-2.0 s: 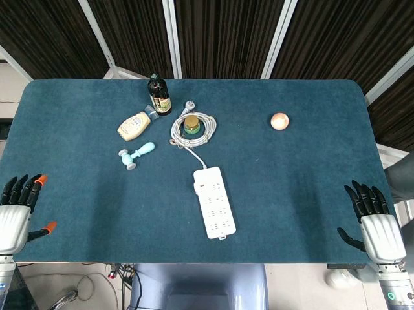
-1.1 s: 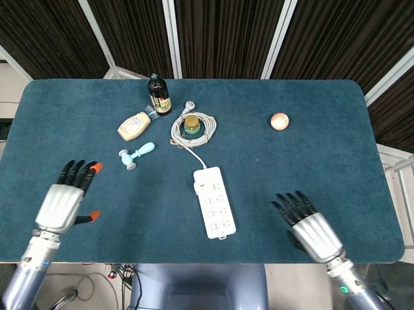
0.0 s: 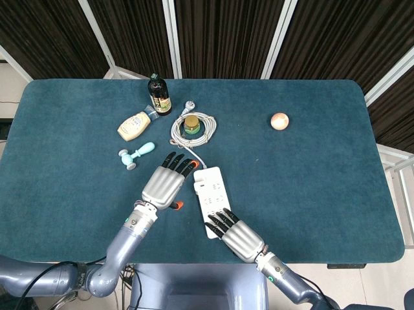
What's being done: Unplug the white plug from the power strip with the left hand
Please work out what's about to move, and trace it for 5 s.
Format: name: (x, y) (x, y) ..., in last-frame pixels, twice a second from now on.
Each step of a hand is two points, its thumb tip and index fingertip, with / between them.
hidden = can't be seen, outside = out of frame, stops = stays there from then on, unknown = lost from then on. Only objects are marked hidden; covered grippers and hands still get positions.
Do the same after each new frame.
left robot hand: (182, 203)/(197, 162) (191, 209)/(208, 171) (196, 207)/(213, 176) (199, 204)/(216, 178) (200, 202)/(217, 179) (199, 199)/(218, 178) (200, 198)/(216, 180) stops
right robot hand: (223, 239)/(206, 223) (224, 239)/(207, 223) (226, 239)/(210, 224) (230, 239)/(213, 223) (232, 238)/(216, 222) (233, 237)/(217, 220) stops

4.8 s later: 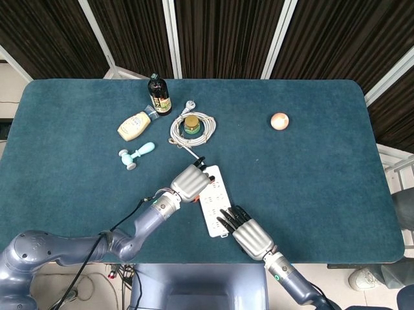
white plug: hidden hidden hidden hidden hidden hidden hidden (203, 181) (200, 174) (172, 172) (149, 179)
left robot hand: (199, 197)/(213, 179) (199, 196)/(214, 178) (200, 196)/(215, 177) (203, 195)/(216, 176) (201, 196)/(213, 178) (200, 196)/(212, 178) (201, 195)/(213, 178) (203, 191)/(214, 174) (200, 182)/(212, 164) (172, 181)/(181, 162) (148, 189)/(158, 157)
right robot hand: (233, 236)/(217, 218) (233, 236)/(217, 218) (232, 236)/(217, 217) (232, 236)/(216, 218) (231, 237)/(216, 219) (231, 238)/(215, 221) (231, 239)/(215, 222) (231, 239)/(215, 223) (230, 239)/(214, 222) (233, 226)/(216, 199) (258, 209)/(246, 178)

